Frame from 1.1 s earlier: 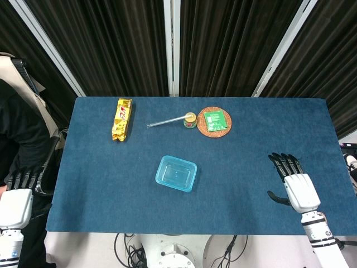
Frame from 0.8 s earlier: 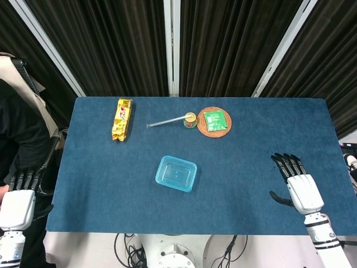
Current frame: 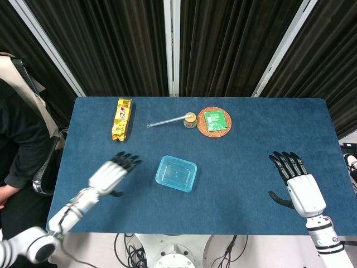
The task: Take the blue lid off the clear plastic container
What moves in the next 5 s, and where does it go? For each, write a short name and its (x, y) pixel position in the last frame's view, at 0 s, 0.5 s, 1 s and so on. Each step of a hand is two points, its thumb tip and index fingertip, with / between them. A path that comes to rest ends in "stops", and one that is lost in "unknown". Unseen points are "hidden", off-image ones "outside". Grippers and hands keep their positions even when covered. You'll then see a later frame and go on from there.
left robot hand: (123, 194)/(142, 161) (150, 189)/(174, 159) (163, 189)/(186, 159) (166, 187)/(187, 157) (171, 188)/(189, 159) (172, 188)/(190, 158) (171, 187)/(189, 157) stops
right robot hand: (269, 192)/(269, 156) (267, 193)/(266, 158) (264, 195)/(261, 160) (250, 199)/(243, 165) (220, 194)/(210, 164) (202, 190)/(192, 162) (197, 192)/(186, 165) (197, 192)/(184, 164) (196, 191)/(183, 163) (196, 190)/(182, 162) (195, 188)/(182, 159)

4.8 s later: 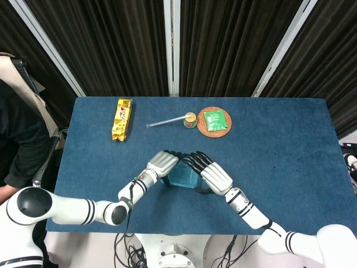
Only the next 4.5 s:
blue plastic lid: (179, 171) (178, 170) (178, 169) (179, 170) (181, 169) (187, 165) (211, 156) (223, 159) (230, 160) (230, 160)
left robot hand: (170, 186)/(187, 156) (169, 186)/(187, 155) (168, 185)/(186, 155) (170, 187)/(188, 155) (168, 185)/(188, 153) (162, 181)/(178, 146) (149, 166)/(157, 131) (119, 170)/(122, 132) (85, 173)/(79, 136) (60, 175)/(45, 139)
right robot hand: (195, 189)/(182, 160) (194, 186)/(182, 158) (192, 185)/(184, 167) (194, 183)/(190, 177) (196, 182)/(194, 178) (202, 178)/(200, 174) (226, 172)/(224, 167) (237, 178)/(230, 155) (255, 178)/(250, 144) (273, 174)/(273, 140)

